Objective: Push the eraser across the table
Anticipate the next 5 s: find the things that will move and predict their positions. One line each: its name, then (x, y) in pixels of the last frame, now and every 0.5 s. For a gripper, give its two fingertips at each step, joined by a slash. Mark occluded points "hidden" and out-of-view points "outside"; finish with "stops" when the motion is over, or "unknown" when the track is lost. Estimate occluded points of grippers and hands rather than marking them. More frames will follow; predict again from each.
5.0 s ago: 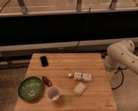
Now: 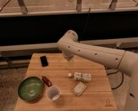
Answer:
robot's right gripper: (71, 67)/(65, 55) (68, 66)/(61, 54) (64, 65)/(57, 53) (62, 64)/(55, 52) (60, 63)/(53, 52) (58, 64)/(52, 53) (58, 64)/(51, 53) (58, 64)/(51, 53) (58, 63)/(52, 55) (58, 63)/(53, 56) (57, 61)/(55, 60)

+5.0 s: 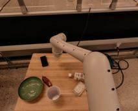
robot's right gripper: (57, 61)/(55, 60) (55, 62)/(54, 61) (52, 62)/(51, 61) (49, 63)/(48, 62) (46, 63)/(45, 63) (46, 65)/(45, 64) (46, 65)/(45, 64) stops

